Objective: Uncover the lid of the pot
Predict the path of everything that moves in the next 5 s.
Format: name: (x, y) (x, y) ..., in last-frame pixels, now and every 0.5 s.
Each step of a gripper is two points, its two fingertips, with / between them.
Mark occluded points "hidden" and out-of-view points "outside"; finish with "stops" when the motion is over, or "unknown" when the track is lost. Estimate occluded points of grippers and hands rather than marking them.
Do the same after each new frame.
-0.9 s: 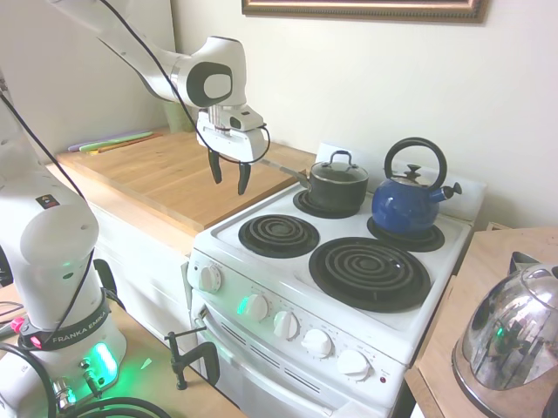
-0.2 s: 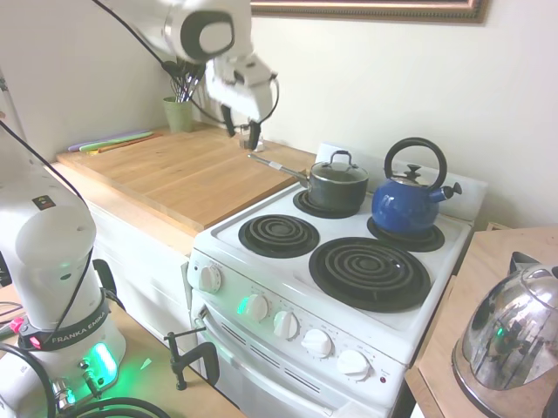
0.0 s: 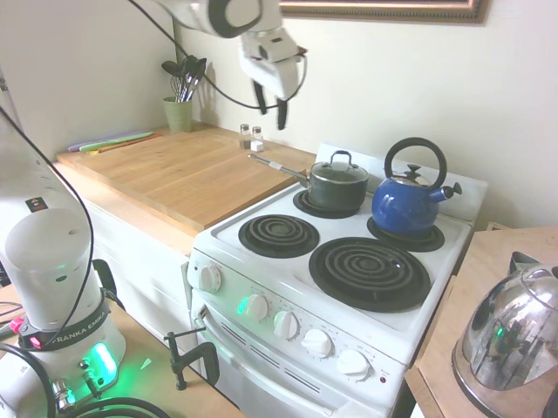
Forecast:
glass pot lid with handle: (339, 170) (339, 170) (339, 170) (340, 170) (340, 169) (334, 154) (291, 127) (246, 133) (231, 163) stops
robot gripper: (263, 114)/(281, 129) (325, 137)/(335, 152) (336, 144)/(344, 154) (342, 153)/(346, 158) (345, 157)/(346, 159) (337, 140)/(338, 143) (292, 113)/(294, 115) (246, 120)/(249, 122) (233, 152)/(235, 153) stops

